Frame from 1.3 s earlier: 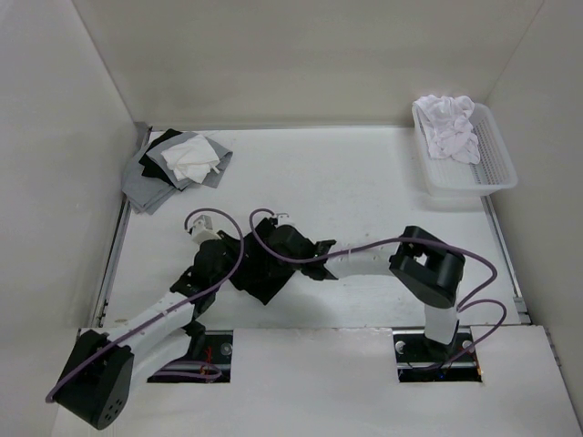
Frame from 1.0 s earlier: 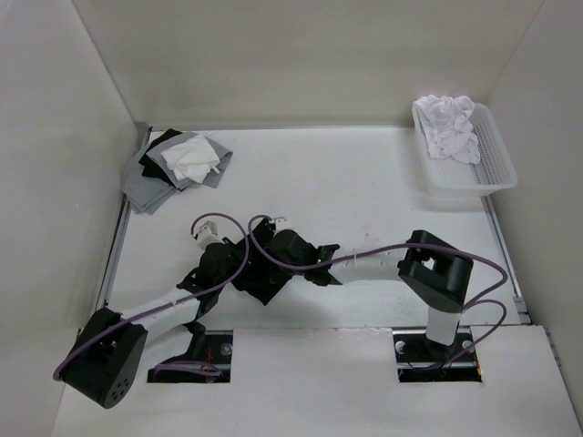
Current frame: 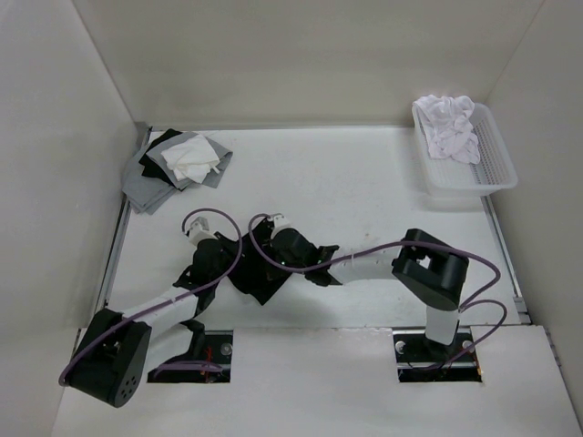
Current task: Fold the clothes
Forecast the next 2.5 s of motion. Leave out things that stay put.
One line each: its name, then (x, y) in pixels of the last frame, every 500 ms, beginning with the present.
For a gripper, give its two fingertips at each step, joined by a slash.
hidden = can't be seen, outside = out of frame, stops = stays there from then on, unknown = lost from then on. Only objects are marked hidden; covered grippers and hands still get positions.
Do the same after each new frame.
black folded garment: (261, 264) (264, 260) (267, 256) (269, 251) (288, 244) (298, 240)
robot's left gripper: (241, 246)/(244, 244) (241, 245)/(244, 243) (243, 237)/(246, 235) (241, 216)/(246, 212) (240, 222)/(248, 217) (241, 236)/(255, 231)
robot's right gripper: (257, 269)/(257, 269) (248, 288)/(248, 288) (254, 274)/(256, 273) (285, 240)/(285, 240) (315, 228)/(317, 230) (347, 195)/(356, 200)

